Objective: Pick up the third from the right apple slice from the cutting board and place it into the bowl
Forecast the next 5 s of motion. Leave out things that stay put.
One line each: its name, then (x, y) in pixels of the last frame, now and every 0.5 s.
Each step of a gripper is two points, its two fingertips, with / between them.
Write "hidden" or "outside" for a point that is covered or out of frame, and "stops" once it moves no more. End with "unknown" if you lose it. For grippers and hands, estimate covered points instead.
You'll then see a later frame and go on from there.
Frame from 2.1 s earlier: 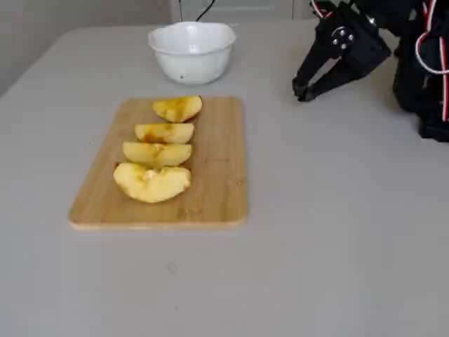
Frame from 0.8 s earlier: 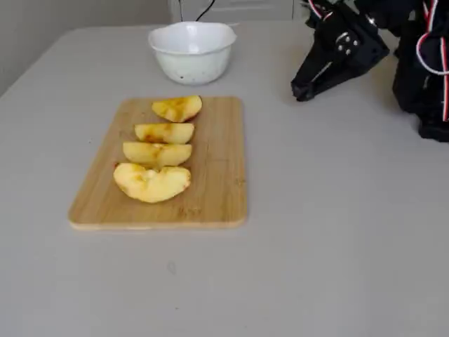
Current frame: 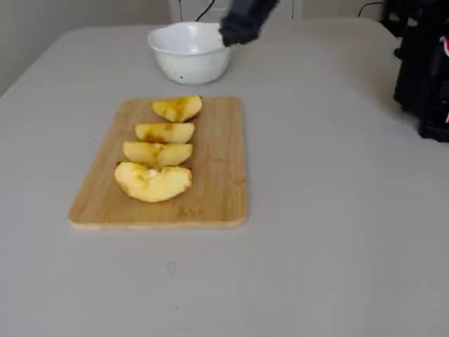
pale yellow apple slice: (157, 154) (157, 154) (157, 154) (157, 154) (157, 154) (152, 132) (146, 104) hidden hidden hidden hidden
large notched apple slice: (152, 183) (152, 183) (152, 183) (152, 183) (149, 183) (154, 185) (161, 188) (163, 186) (160, 185) (155, 186) (155, 186)
black robot gripper: (226, 44)/(241, 42) (166, 115)/(193, 100) (142, 154)/(172, 133) (143, 162)/(174, 140) (136, 171)/(166, 145) (131, 148)/(161, 123) (127, 118)/(157, 95) outside outside (151, 31)/(198, 33) outside

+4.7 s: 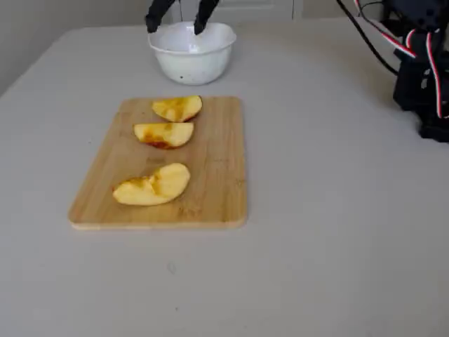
black robot gripper: (151, 31)/(198, 33) outside outside outside (305, 86)/(310, 91) (305, 91)/(311, 97) stops

